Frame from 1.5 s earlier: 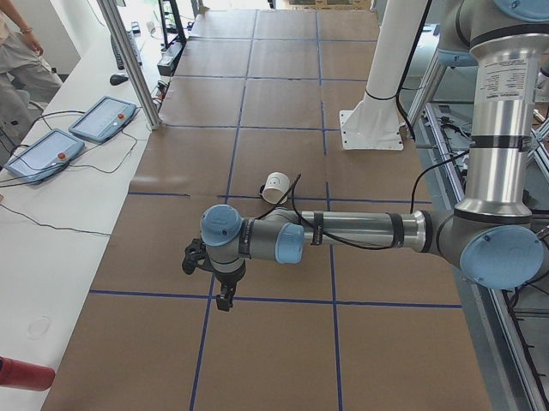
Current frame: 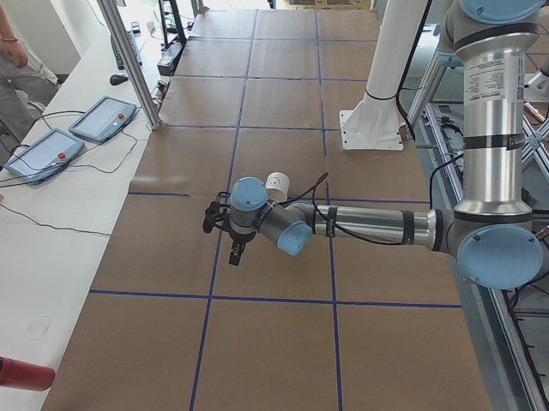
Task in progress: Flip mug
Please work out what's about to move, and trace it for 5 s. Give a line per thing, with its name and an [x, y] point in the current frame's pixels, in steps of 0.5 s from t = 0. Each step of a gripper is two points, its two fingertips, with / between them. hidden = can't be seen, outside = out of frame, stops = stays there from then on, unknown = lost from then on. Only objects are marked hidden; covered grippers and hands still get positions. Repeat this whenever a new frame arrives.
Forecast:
white mug with black handle: [274, 187] [274, 187] [274, 187] [274, 187] [274, 175] [273, 159] [272, 149] hidden hidden [265, 124] [265, 124]
black robot gripper: [233, 265]/[237, 259] [271, 234]/[273, 228] [275, 214]/[276, 208] [276, 194]/[276, 188] [275, 178]/[275, 172] [274, 162]/[274, 156] [271, 143]/[271, 138] [263, 118]/[263, 113] stops

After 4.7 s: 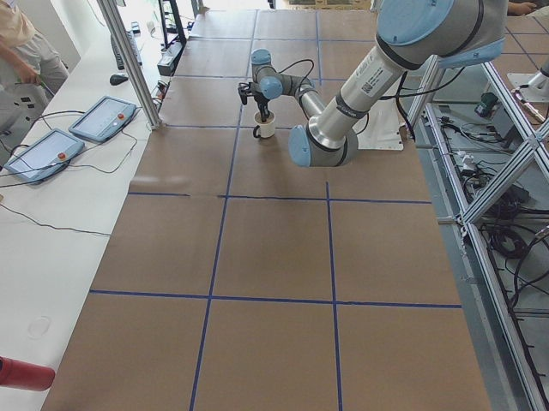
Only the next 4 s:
black robot gripper: [265, 121]/[265, 117] [260, 114]/[260, 111] [245, 126]/[247, 122] [226, 175]/[228, 169] [226, 240]/[229, 235] [226, 305]/[231, 300] [227, 313]/[231, 308] stops

